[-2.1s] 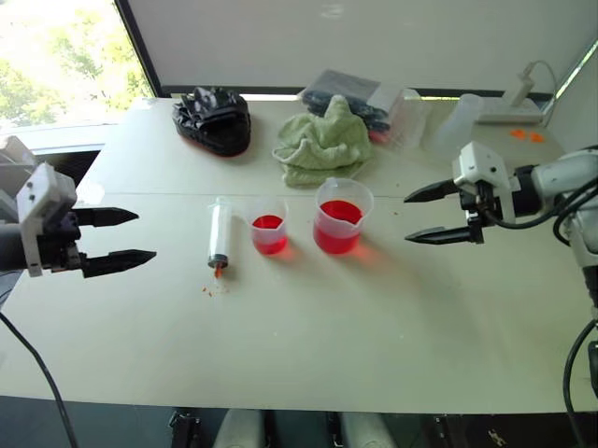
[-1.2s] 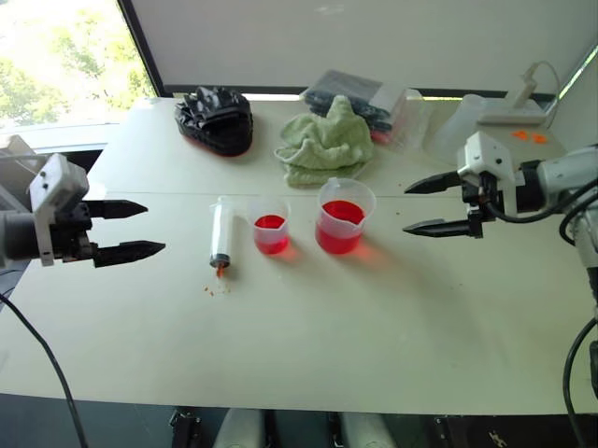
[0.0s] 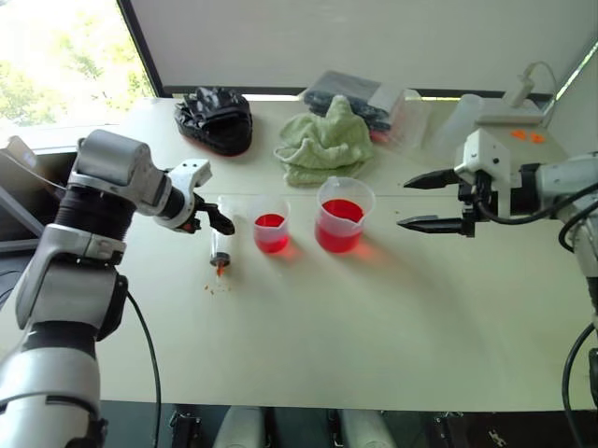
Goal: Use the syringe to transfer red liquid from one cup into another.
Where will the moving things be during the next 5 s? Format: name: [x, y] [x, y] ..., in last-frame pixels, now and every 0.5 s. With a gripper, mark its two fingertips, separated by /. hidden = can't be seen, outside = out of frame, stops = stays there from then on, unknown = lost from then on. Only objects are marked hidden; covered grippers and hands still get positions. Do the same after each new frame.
clear plastic syringe with orange tip: [221, 235] [221, 235] [221, 235] [221, 235] [221, 235] [214, 235] [210, 183] [231, 80] [355, 74] [370, 122] [363, 159]
left gripper: [190, 220]/[233, 232] [201, 226]/[244, 230] [196, 229]/[241, 230] [201, 229]/[246, 230] [196, 231]/[240, 232] [205, 232]/[225, 234] [203, 182]/[224, 184] [231, 82]/[252, 86] [356, 78]/[376, 91] [368, 127]/[386, 142] [362, 159]/[378, 176]
right gripper: [403, 186]/[396, 223] [405, 185]/[397, 222] [405, 188]/[397, 224] [406, 189]/[397, 225] [405, 193]/[396, 229] [405, 193]/[396, 230] [404, 185]/[395, 221] [409, 158]/[392, 192] [433, 111]/[406, 138] [448, 101]/[416, 122] [441, 94]/[410, 116]

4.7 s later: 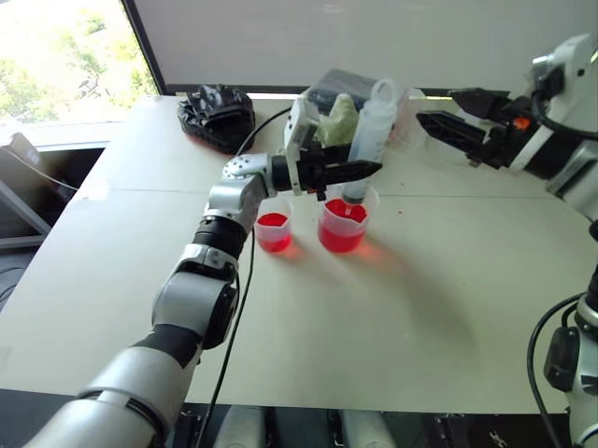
clear plastic syringe with orange tip: [367, 147] [361, 168] [361, 169] [361, 169] [361, 169] [360, 172] [357, 174] [355, 172] stops
left gripper: [366, 149]/[383, 165] [359, 165]/[375, 184] [359, 166]/[374, 184] [359, 166]/[374, 185] [359, 167]/[374, 185] [357, 171]/[372, 189] [355, 173]/[370, 191] [351, 172]/[366, 190] stops
right gripper: [448, 93]/[416, 116] [436, 94]/[406, 116] [407, 109]/[380, 125] [379, 119]/[355, 131] [368, 117]/[353, 124] [365, 121]/[356, 126] [362, 123]/[354, 127] [360, 118]/[352, 123] [360, 113]/[351, 119] [360, 110]/[352, 116] [361, 108]/[353, 114]

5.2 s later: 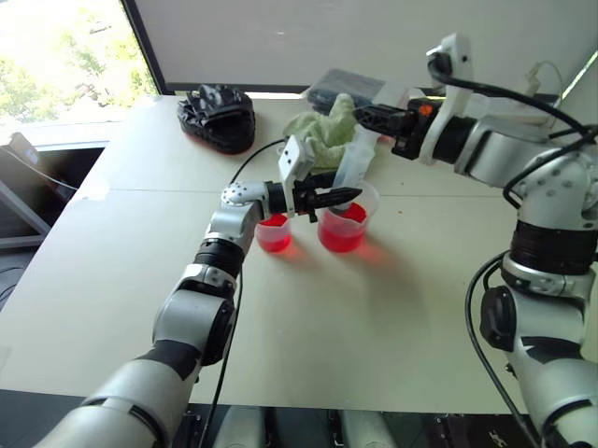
clear plastic syringe with orange tip: [354, 167] [354, 166] [355, 168] [362, 175] [366, 175] [357, 148] [348, 121] [316, 97] [273, 112] [276, 138] [272, 139]
left gripper: [348, 173]/[363, 190] [348, 173]/[363, 190] [349, 174]/[363, 192] [355, 180]/[369, 198] [360, 180]/[375, 199] [352, 157]/[370, 174] [345, 134]/[364, 148] [314, 113]/[334, 126] [272, 126]/[293, 140] [275, 149]/[295, 162] [270, 150]/[290, 163]
right gripper: [362, 107]/[353, 113] [362, 107]/[354, 112] [364, 102]/[356, 108] [375, 77]/[368, 82] [393, 43]/[385, 48] [391, 53]/[383, 57] [389, 63]/[381, 66] [381, 65]/[373, 70] [369, 75]/[362, 79] [344, 66]/[337, 70] [307, 62]/[299, 66]

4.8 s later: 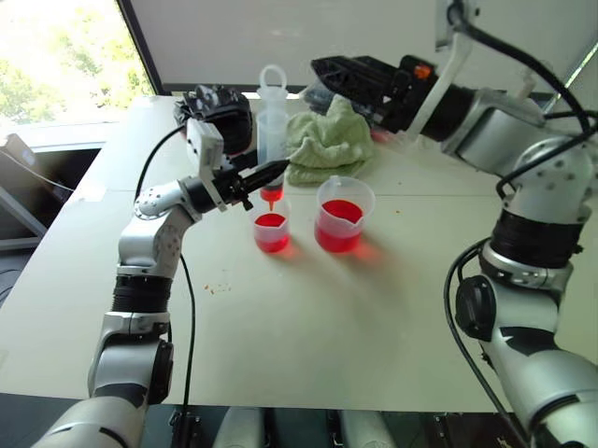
clear plastic syringe with orange tip: [272, 138] [272, 141] [271, 144] [270, 145] [269, 146] [268, 148] [268, 152] stops
right gripper: [318, 60]/[310, 63] [291, 66]/[283, 70] [264, 73]/[256, 77] [254, 76]/[247, 81] [252, 80]/[244, 85] [250, 84]/[242, 89] [250, 92]/[242, 96] [251, 96]/[243, 101] stops

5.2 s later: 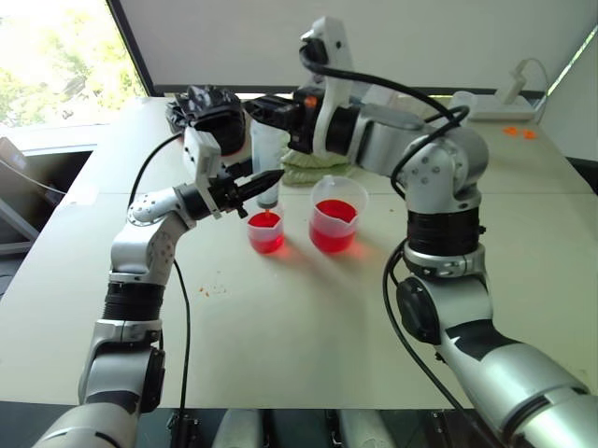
clear plastic syringe with orange tip: [266, 156] [265, 155] [260, 147] [254, 139] [237, 136] [201, 164] [198, 206] [201, 231] [212, 241] [219, 240] [207, 241]
left gripper: [265, 157]/[285, 171] [264, 156]/[284, 170] [259, 147]/[279, 161] [253, 138]/[273, 151] [237, 133]/[257, 139] [200, 161]/[219, 163] [195, 200]/[214, 202] [197, 226]/[217, 227] [196, 241]/[218, 235] [193, 222]/[212, 212] [185, 188]/[201, 186]
right gripper: [250, 100]/[242, 105] [249, 99]/[241, 104] [256, 88]/[248, 93] [275, 78]/[267, 83] [318, 78]/[311, 83] [327, 91]/[320, 96] [327, 98]/[320, 102] [327, 103]/[320, 108] [327, 105]/[320, 110] [340, 115]/[332, 121] [360, 131]/[349, 138]

